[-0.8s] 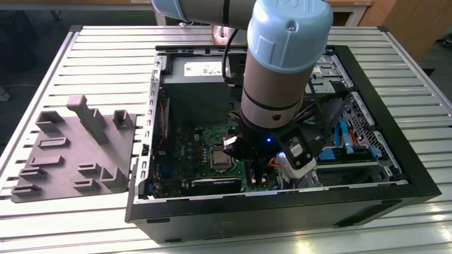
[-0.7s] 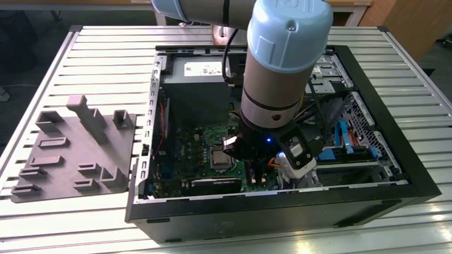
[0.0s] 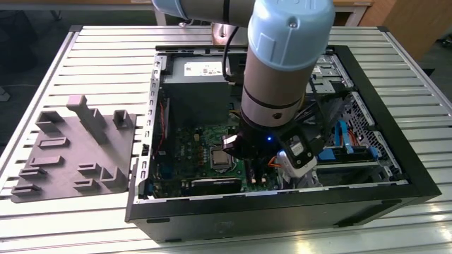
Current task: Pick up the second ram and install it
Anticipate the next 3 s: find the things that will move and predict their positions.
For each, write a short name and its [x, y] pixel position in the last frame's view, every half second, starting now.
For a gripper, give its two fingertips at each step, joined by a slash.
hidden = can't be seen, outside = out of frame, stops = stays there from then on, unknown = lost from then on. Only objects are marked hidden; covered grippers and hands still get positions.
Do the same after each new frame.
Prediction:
black robot gripper: [254, 167]/[261, 167] [255, 162]/[263, 162] [256, 158]/[263, 158] [255, 157]/[263, 157] [255, 155]/[263, 155] [254, 150]/[262, 150] [254, 147]/[261, 147]

